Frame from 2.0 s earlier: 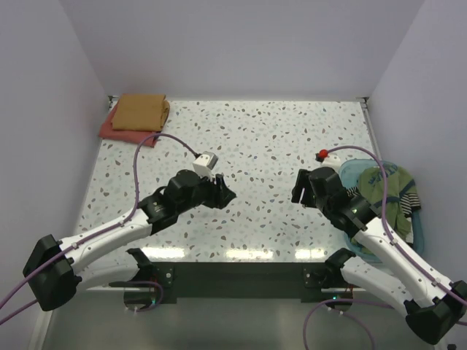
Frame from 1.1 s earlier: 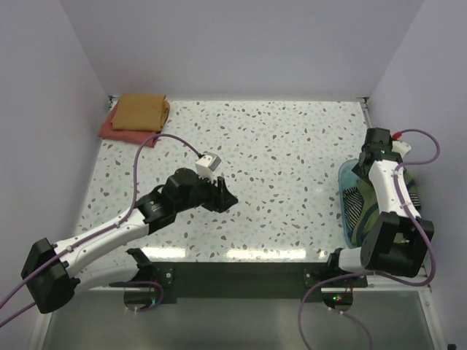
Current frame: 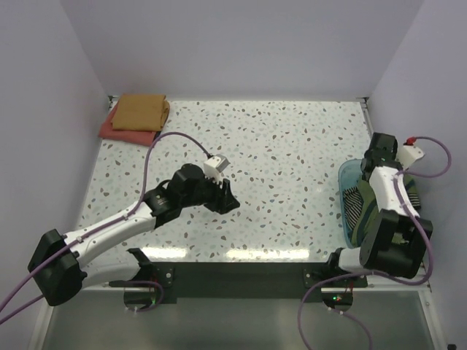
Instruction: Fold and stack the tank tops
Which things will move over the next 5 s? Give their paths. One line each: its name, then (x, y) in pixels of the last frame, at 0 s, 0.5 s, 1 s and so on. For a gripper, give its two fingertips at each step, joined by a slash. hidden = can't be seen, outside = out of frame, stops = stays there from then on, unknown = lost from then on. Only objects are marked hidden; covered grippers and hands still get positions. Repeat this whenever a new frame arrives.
olive green tank top: (385, 204) (365, 177) (255, 143) (250, 137) (287, 121) (257, 160) (248, 166) (248, 166) (248, 166) (245, 166) (231, 161)
robot's left gripper: (230, 198)/(239, 203) (215, 175)/(225, 178) (197, 162)/(209, 163) (198, 166)/(210, 167) (196, 164)/(208, 165) (197, 168)/(209, 168) (214, 186)/(223, 187) (249, 213)/(259, 215) (255, 201)/(265, 202) (251, 195)/(251, 195) (209, 164)/(209, 164)
robot's right gripper: (385, 181)/(385, 181) (342, 98)/(342, 98) (268, 90)/(268, 90) (255, 84)/(255, 84) (309, 50)/(309, 50) (218, 80)/(227, 81) (261, 115)/(281, 118) (294, 183)/(304, 186) (294, 195)/(304, 198) (295, 197)/(300, 199) (297, 184)/(297, 184)

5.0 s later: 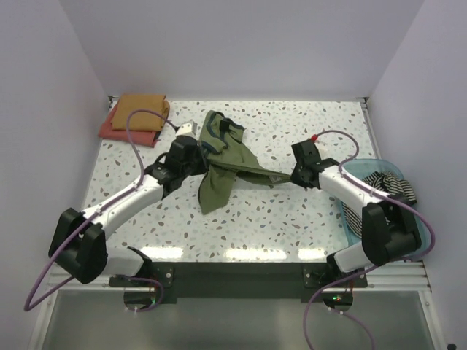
olive green tank top: (230, 160) (229, 161) (240, 173) (246, 182) (246, 182) (246, 182) (246, 182) (250, 163) (263, 133) (266, 153) (234, 106)
robot's left gripper: (207, 162)/(208, 162) (205, 177)/(205, 177) (237, 217)/(237, 217) (226, 212)/(236, 214) (196, 229)/(209, 221) (209, 226)/(220, 215) (217, 225)/(226, 219) (218, 188)/(218, 188) (162, 89)/(162, 89) (173, 58)/(173, 58) outside
robot's right gripper: (297, 181)/(297, 181) (301, 179)/(301, 179) (306, 183)/(306, 183) (306, 165)/(306, 165) (306, 165)/(306, 165) (307, 168)/(307, 168) (307, 166)/(307, 166) (312, 143)/(312, 143) (377, 69)/(377, 69) (356, 52)/(356, 52) (313, 24)/(313, 24)

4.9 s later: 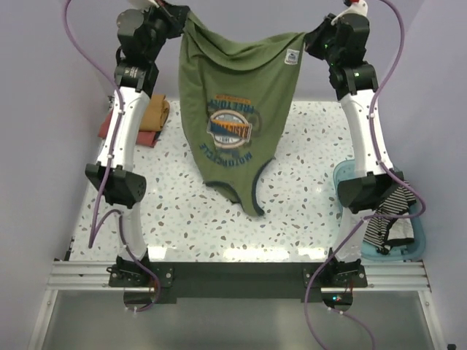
olive green tank top: (235, 109) (231, 94) (238, 144) (237, 160) (237, 160) (237, 160) (237, 153) (199, 172) (193, 181) stops
robot's left gripper: (185, 4)/(185, 4) (143, 15)/(143, 15) (175, 195)/(181, 191) (167, 200)/(171, 196) (173, 215)/(180, 211) (178, 214)/(178, 214) (175, 193)/(175, 193) (145, 133)/(145, 133) (167, 156)/(167, 156) (159, 141)/(159, 141) (156, 133)/(156, 133)
robot's right gripper: (308, 34)/(308, 34) (331, 60)/(331, 60) (300, 192)/(316, 200) (307, 201)/(316, 206) (307, 200)/(318, 205) (309, 202)/(315, 205) (320, 182)/(320, 182) (365, 135)/(365, 135) (299, 210)/(302, 211) (255, 201)/(265, 204) (238, 191)/(243, 192)

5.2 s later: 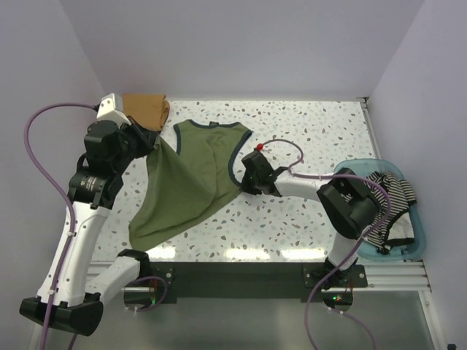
olive green tank top: (191, 181) (237, 158) (239, 158) (239, 158) (239, 158) (239, 158) (239, 158) (246, 157) (254, 160) (235, 150) (237, 96)
robot's left gripper: (156, 132)/(156, 132) (167, 156)/(167, 156) (163, 174)/(163, 174) (163, 173)/(163, 173) (164, 172)/(164, 172) (165, 172)/(165, 172) (166, 168)/(166, 168) (152, 124)/(152, 124) (127, 88)/(127, 88) (171, 58)/(171, 58) outside
robot's right gripper: (242, 188)/(242, 188) (291, 127)/(292, 127) (286, 156)/(299, 160) (270, 217)/(280, 220) (262, 219)/(273, 223) (257, 220)/(263, 222) (279, 207)/(279, 207) (346, 150)/(346, 150) (379, 94)/(379, 94) (300, 54)/(300, 54) (321, 8)/(321, 8)

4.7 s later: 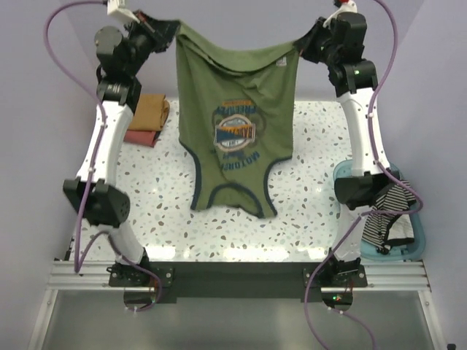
olive green tank top: (235, 120) (239, 75) (238, 128) (239, 154) (242, 162) (243, 168) (244, 171) (244, 171) (244, 171) (245, 171) (249, 172)
robot's left gripper: (177, 20)/(177, 20) outside (180, 149)/(180, 149) (180, 199)/(180, 199) (173, 206)/(173, 206) (170, 211)/(175, 207) (163, 183)/(172, 177) (157, 149)/(166, 144) (151, 137)/(161, 133) (150, 137)/(160, 133) (158, 152)/(167, 147)
robot's right gripper: (297, 42)/(297, 42) (329, 10)/(329, 10) (295, 168)/(295, 168) (302, 209)/(302, 209) (318, 207)/(318, 207) (319, 218)/(321, 220) (303, 204)/(317, 210) (200, 232)/(214, 229) (175, 236)/(186, 233) (176, 234)/(180, 232) (198, 239)/(198, 239)

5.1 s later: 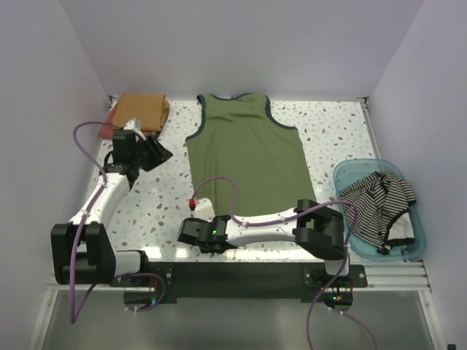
olive green tank top: (250, 172) (253, 174) (252, 176) (245, 178) (232, 183) (239, 185) (243, 185) stops
robot's left gripper: (162, 159)/(171, 154) (184, 165)/(192, 160) (186, 159)/(190, 156) (180, 156)/(180, 156) (165, 148)/(165, 148) (191, 146)/(191, 146) (211, 146)/(211, 146) (215, 149)/(215, 149) (219, 146)/(223, 145) (217, 143)/(224, 141) (204, 155)/(204, 155)
robot's right gripper: (207, 242)/(207, 242) (212, 256)/(212, 256) (211, 260)/(211, 260) (196, 263)/(196, 263) (179, 265)/(179, 265) (211, 258)/(211, 258) (225, 260)/(225, 260) (230, 261)/(230, 261) (231, 261)/(232, 260) (238, 255)/(248, 253) (215, 244)/(223, 240)

